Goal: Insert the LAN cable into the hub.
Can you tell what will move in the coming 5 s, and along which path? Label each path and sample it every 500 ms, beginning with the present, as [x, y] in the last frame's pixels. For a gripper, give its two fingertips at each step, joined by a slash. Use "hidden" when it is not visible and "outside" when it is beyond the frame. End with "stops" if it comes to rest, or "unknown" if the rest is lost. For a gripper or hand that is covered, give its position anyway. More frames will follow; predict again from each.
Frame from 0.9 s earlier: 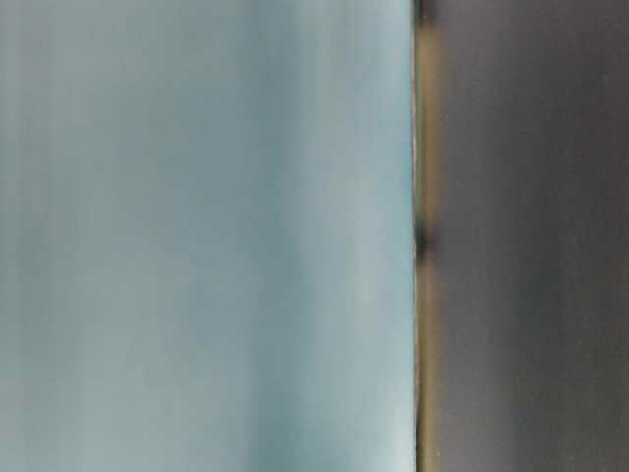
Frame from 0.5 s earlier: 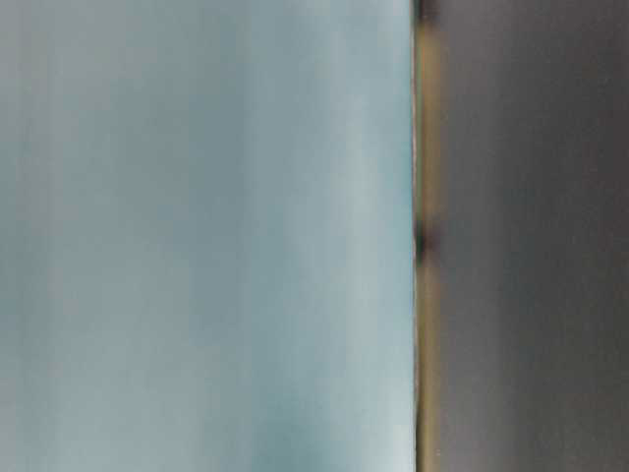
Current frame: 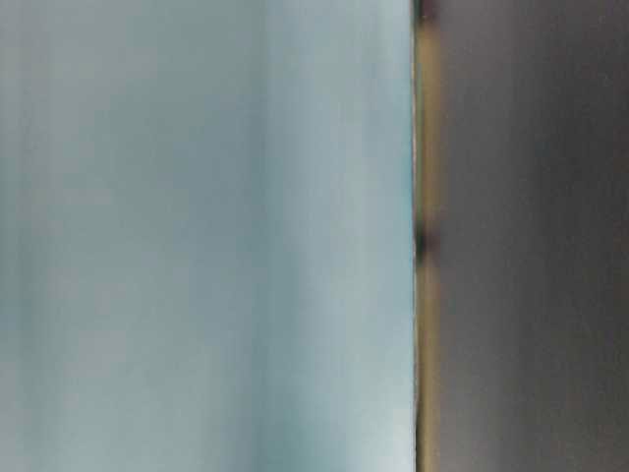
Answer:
gray USB hub: hidden hidden hidden hidden hidden hidden hidden [528, 402] [520, 400] [516, 402] [503, 404]
left gripper: outside outside [486, 452]/[502, 470] [534, 439]/[544, 465] [582, 426]/[587, 459] [627, 413]/[627, 452] [606, 420]/[615, 447] [511, 399]/[553, 422] [507, 396]/[547, 421] [503, 398]/[543, 425] [490, 401]/[527, 432]
right gripper: outside outside [471, 38]/[485, 22] [472, 39]/[486, 22] [473, 40]/[487, 23] [473, 41]/[488, 24] [477, 68]/[498, 49] [569, 100]/[610, 72] [627, 162]/[627, 142] [627, 182]/[627, 178] [620, 210]/[624, 209]

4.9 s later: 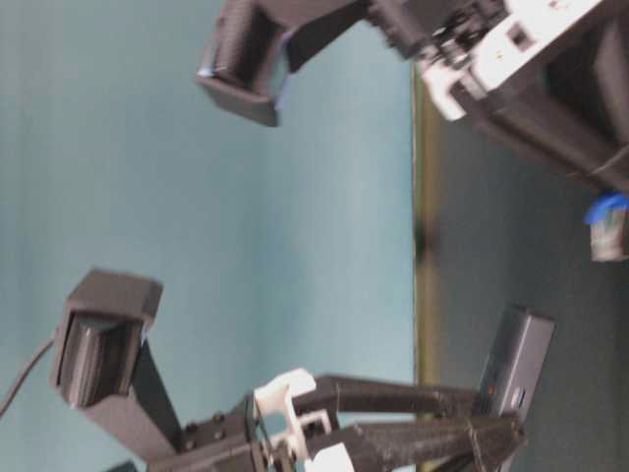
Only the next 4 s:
gray USB hub: [501, 405] [510, 398] [513, 391] [513, 380] [516, 372] [523, 366] [537, 373] hidden hidden
blue LAN cable: [610, 218] [585, 183] [588, 190] [591, 205] [589, 191] [586, 161] [588, 163] hidden hidden
left gripper: [488, 402]/[526, 433] [498, 393]/[533, 427] [502, 384]/[537, 416] [504, 366]/[539, 395] [509, 351]/[545, 378] [516, 340]/[554, 364] [528, 349]/[567, 374] [525, 388]/[582, 433] outside
right gripper: [627, 202]/[627, 201] [574, 248]/[597, 250] [575, 244]/[599, 245] [586, 234]/[610, 236] [586, 223]/[610, 225] [578, 213]/[602, 215] [570, 201]/[607, 201] [530, 96]/[573, 74] outside

